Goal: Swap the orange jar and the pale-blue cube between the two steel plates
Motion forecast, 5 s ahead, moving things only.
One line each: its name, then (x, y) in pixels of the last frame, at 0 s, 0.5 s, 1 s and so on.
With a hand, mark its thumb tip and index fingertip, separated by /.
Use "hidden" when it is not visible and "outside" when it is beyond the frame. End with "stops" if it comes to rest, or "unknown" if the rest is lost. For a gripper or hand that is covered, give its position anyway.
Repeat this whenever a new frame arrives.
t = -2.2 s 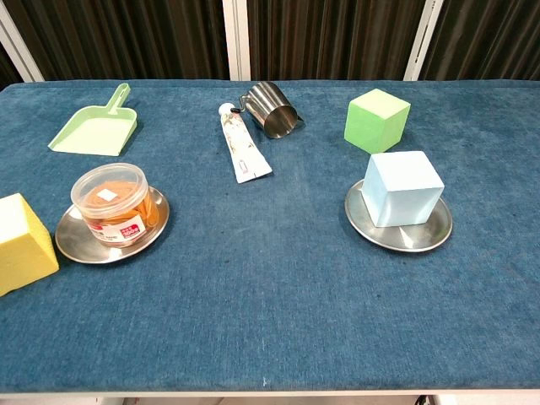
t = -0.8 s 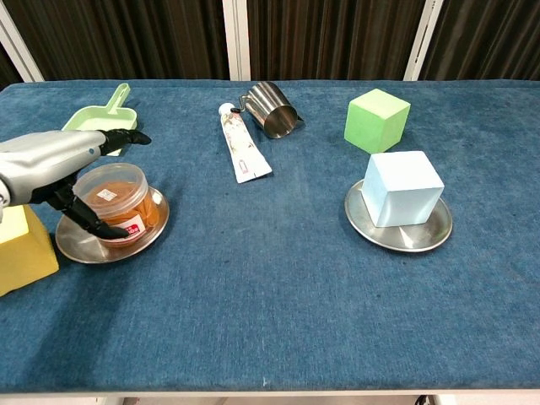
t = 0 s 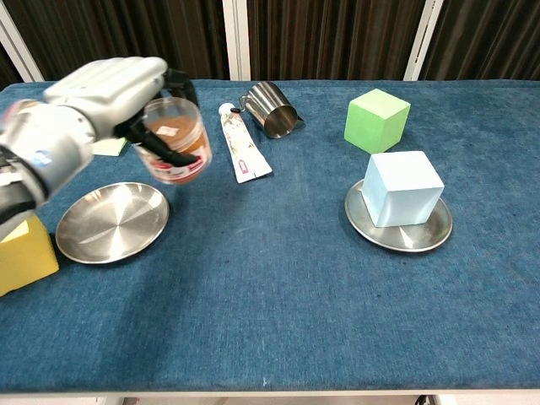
clear jar with orange contents: (171, 141) (213, 158) (230, 167) (226, 168) (226, 168) (226, 168) (226, 168) (226, 168) (226, 168) (226, 168) (231, 146)
pale-blue cube: (401, 188) (401, 188) (401, 188) (401, 188) (401, 188) (397, 185) (333, 201) (278, 237) stops
left robot hand: (196, 159)/(194, 101) (235, 180)/(239, 115) (223, 184)/(246, 82) (133, 158)/(166, 27) (11, 167)/(40, 25) (0, 167)/(24, 22) outside outside outside outside outside
right robot hand: outside outside outside outside (405, 211)/(353, 132) (381, 207)/(362, 171) (320, 229)/(284, 174) (273, 242)/(213, 158) (279, 172)/(223, 75) (245, 184)/(204, 114) (233, 172)/(203, 111)

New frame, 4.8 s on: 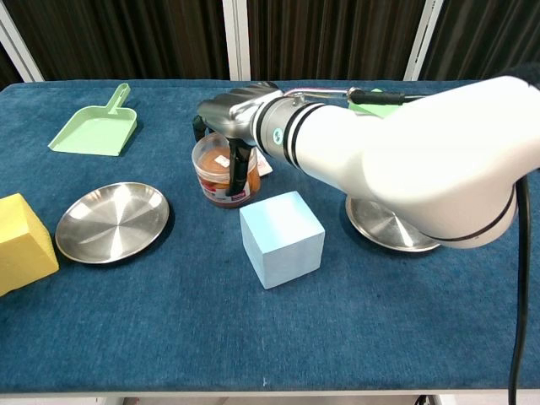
clear jar with orange contents: (226, 170) (240, 99) (403, 143) (393, 196) stops
pale-blue cube: (281, 238) (281, 238) (281, 238) (281, 238) (281, 238) (281, 238) (284, 235) (282, 216) (200, 186) (101, 195) (107, 211)
left robot hand: outside outside outside outside (3, 220)/(64, 74) (213, 279)/(259, 143) (273, 271)/(296, 168) (271, 248)/(285, 171) (188, 217)/(206, 140) (89, 221)/(106, 149) (78, 227)/(110, 136)
right robot hand: (229, 194)/(198, 139) (242, 127)/(213, 56) (405, 168)/(374, 114) (405, 219)/(356, 139) (473, 194)/(430, 78) outside outside outside outside outside outside

